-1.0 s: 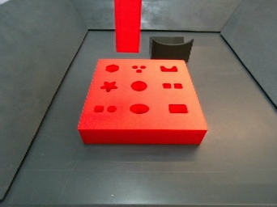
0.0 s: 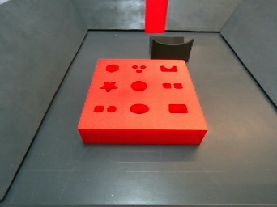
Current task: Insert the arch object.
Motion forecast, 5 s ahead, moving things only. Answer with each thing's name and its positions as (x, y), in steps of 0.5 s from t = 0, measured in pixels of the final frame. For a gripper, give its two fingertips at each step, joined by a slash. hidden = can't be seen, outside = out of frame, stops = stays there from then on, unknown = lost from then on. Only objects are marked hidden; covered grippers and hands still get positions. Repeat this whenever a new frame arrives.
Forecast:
red arch peg: (157, 2) (167, 10) (177, 19) (184, 26) (185, 30) (184, 31) (182, 32) (181, 33) (175, 36) (177, 37) (175, 45)
gripper: outside outside outside (196, 7)/(178, 8) (197, 9)/(178, 10) (197, 11)/(177, 11) (194, 12)/(175, 12) (193, 13)/(175, 13) (185, 17)/(167, 16) (190, 18)/(172, 18) (182, 21)/(164, 20)

